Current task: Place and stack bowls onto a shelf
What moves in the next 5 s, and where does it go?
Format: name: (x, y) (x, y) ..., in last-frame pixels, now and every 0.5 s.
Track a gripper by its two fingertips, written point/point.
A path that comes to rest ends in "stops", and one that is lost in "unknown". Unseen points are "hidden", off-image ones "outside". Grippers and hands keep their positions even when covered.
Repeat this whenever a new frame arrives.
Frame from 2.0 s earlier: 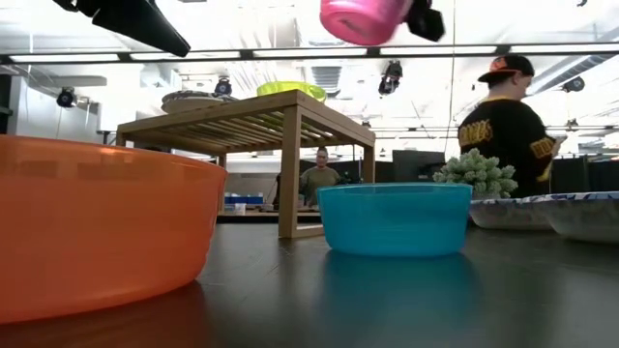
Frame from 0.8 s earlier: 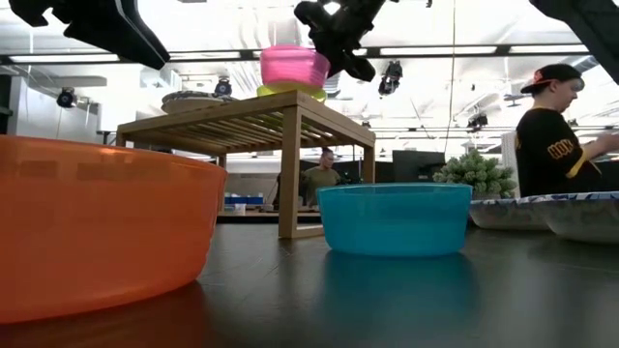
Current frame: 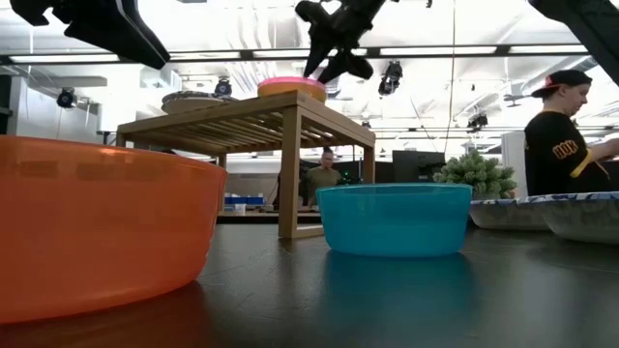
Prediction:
blue plastic bowl: (395, 219) (395, 219) (395, 219) (395, 219) (402, 220) (411, 220) (406, 181) (348, 28) (307, 43) (295, 68) (292, 82)
left gripper: (159, 70)/(170, 58) (162, 65)/(170, 59) (150, 41)/(157, 34) (147, 26)/(154, 19) (150, 22)/(156, 15) (154, 21)/(160, 13) (157, 20)/(163, 13) (159, 20)/(164, 14) (159, 25)/(164, 18) stops
right gripper: (304, 77)/(318, 83) (299, 13)/(306, 23) outside (377, 48)/(383, 53) (384, 100)/(392, 104) (393, 163)/(402, 168) (397, 176)/(409, 181) (376, 27)/(387, 33) (330, 47)/(338, 54) (317, 69)/(326, 76) (309, 69)/(320, 77)

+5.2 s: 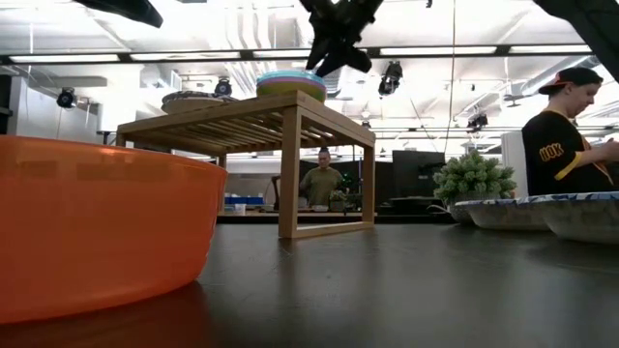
patterned paper bowl: (598, 217) (598, 217) (598, 217) (598, 217) (563, 170) (519, 111) (475, 52) (423, 29) (379, 17) (373, 18) (341, 12)
right gripper: (307, 70)/(317, 77) (321, 9)/(325, 20) (432, 71)/(440, 81) (516, 174)/(526, 175) outside outside outside outside outside outside outside

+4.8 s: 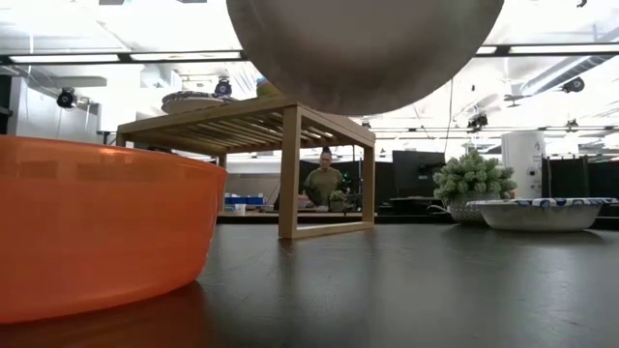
patterned paper bowl: (365, 19) (305, 2) (267, 25) (229, 48) (192, 71) (206, 78) (207, 80) (205, 83) (204, 89) (202, 95) (201, 99)
left gripper: outside outside outside outside (195, 40)/(188, 42) (213, 54)/(207, 55) (218, 59)/(213, 58) (218, 59)/(215, 56) (215, 63)/(214, 59) (213, 67)/(214, 63) (201, 64)/(204, 59)

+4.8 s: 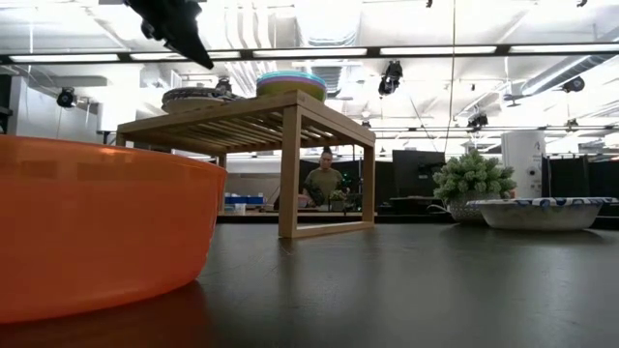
orange plastic bowl: (93, 226) (93, 226) (93, 226) (93, 226) (93, 226) (93, 226) (174, 89) (237, 15) (272, 35) (289, 53) (291, 71)
left gripper: (211, 70)/(214, 65) (186, 55)/(190, 50) (161, 41)/(166, 35) (144, 55)/(152, 48) (161, 131)/(173, 126) (82, 217)/(145, 208) (141, 89)/(157, 89) (198, 19)/(187, 24) (253, 37)/(245, 41) (276, 53)/(270, 56) (279, 64)/(274, 64)

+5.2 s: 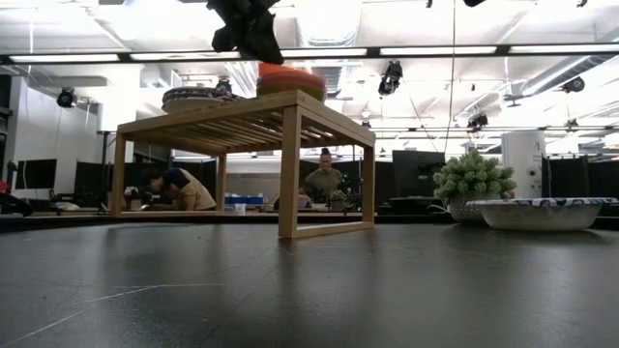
patterned paper bowl: (542, 214) (542, 214) (542, 214) (542, 214) (542, 214) (513, 169) (478, 114) (442, 58) (424, 55) (426, 58) (386, 43)
left gripper: (281, 65)/(276, 62) (274, 59)/(282, 52) (257, 10)/(262, 5) outside outside outside outside outside outside outside outside
right gripper: outside outside outside (471, 145)/(486, 146) (476, 181)/(492, 177) outside outside outside outside outside outside

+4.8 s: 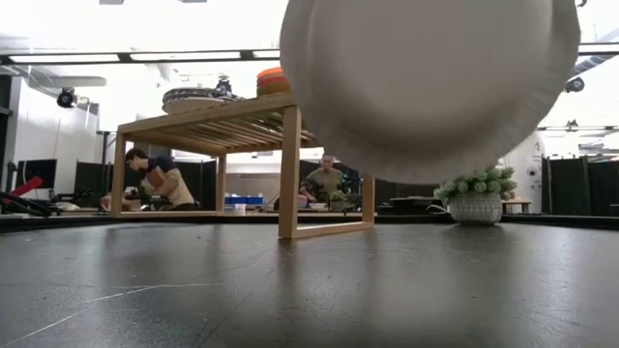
patterned paper bowl: (429, 60) (321, 19) (238, 15) (200, 52) (194, 78) (196, 88) (197, 96) stops
left gripper: outside outside outside (189, 43)/(184, 47) (190, 48)/(187, 50) (192, 56)/(192, 54) (193, 56)/(197, 51) outside (150, 23)/(156, 15) (144, 32)/(150, 24) (135, 46)/(141, 39)
right gripper: outside outside outside outside outside outside outside outside (468, 5)/(469, 13) (482, 7)/(477, 18) (506, 11)/(491, 28)

